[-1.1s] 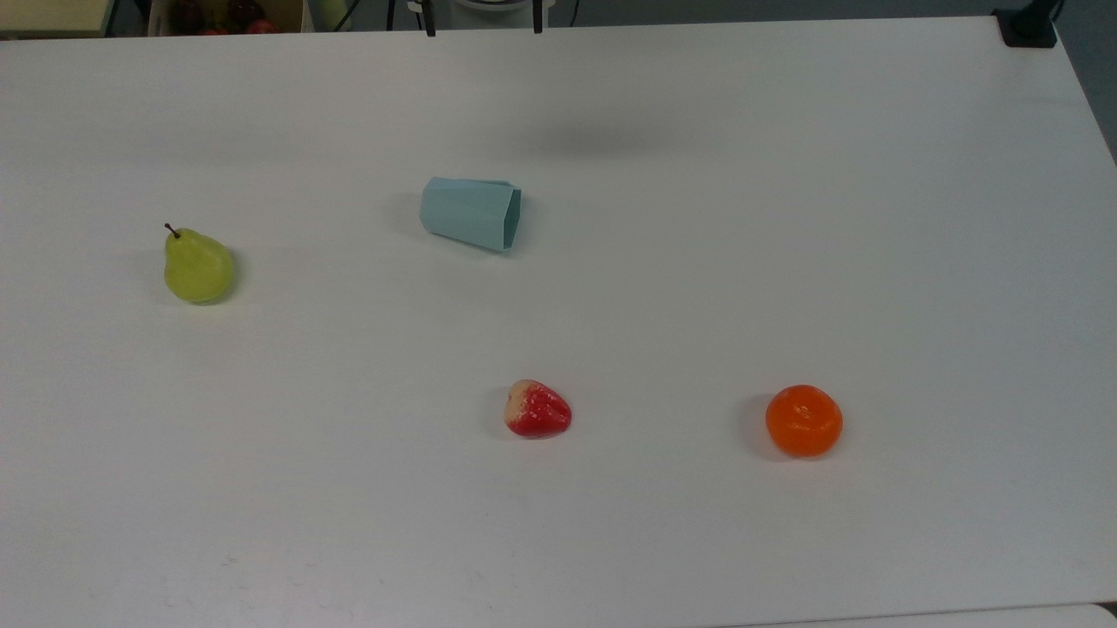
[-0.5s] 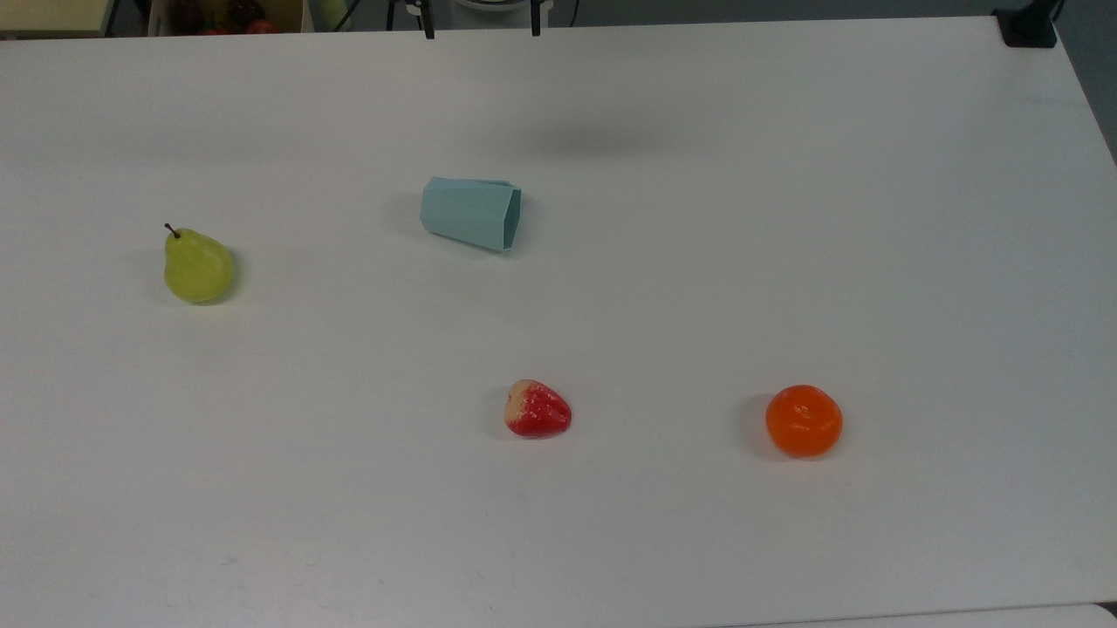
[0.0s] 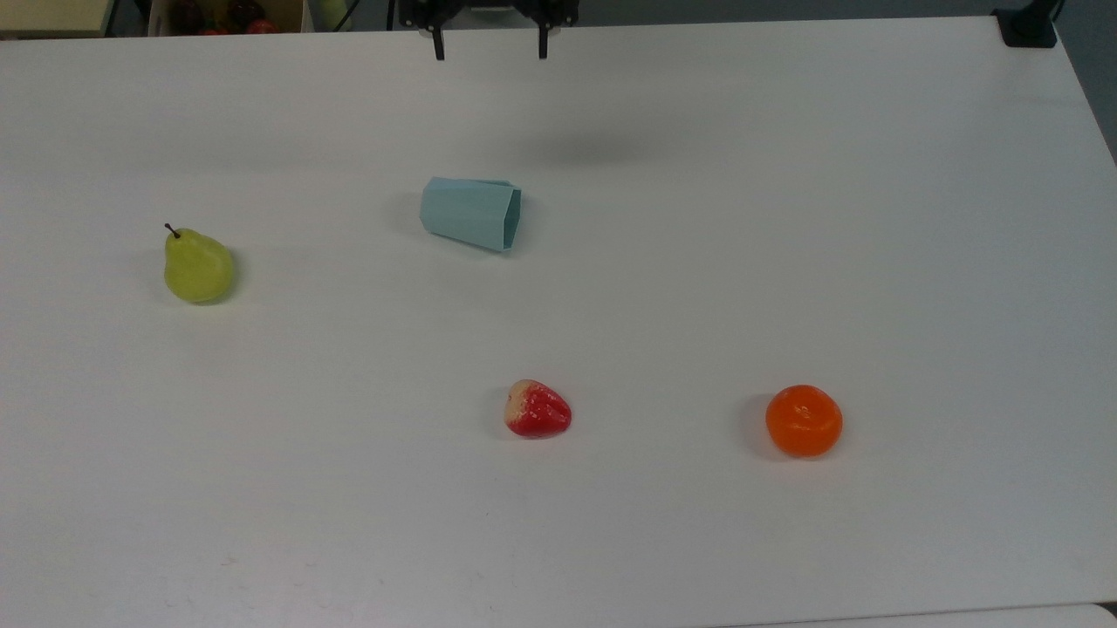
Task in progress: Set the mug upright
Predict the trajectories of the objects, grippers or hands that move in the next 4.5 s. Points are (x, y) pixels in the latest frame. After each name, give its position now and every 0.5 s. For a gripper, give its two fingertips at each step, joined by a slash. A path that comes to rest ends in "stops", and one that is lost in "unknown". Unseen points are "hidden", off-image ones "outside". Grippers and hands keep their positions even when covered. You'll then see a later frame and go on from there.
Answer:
light blue faceted mug: (471, 213) (471, 213) (471, 213) (471, 213) (460, 209) (471, 199) (498, 182) (593, 220) stops
gripper: (445, 55)/(536, 55) (464, 106)/(544, 125) (483, 165)/(546, 189) (460, 180)/(510, 209) (449, 185)/(472, 199) (441, 183)/(447, 187) (467, 164)/(474, 167) (565, 219)/(573, 219) (561, 230)/(578, 227) (512, 188)/(590, 177)

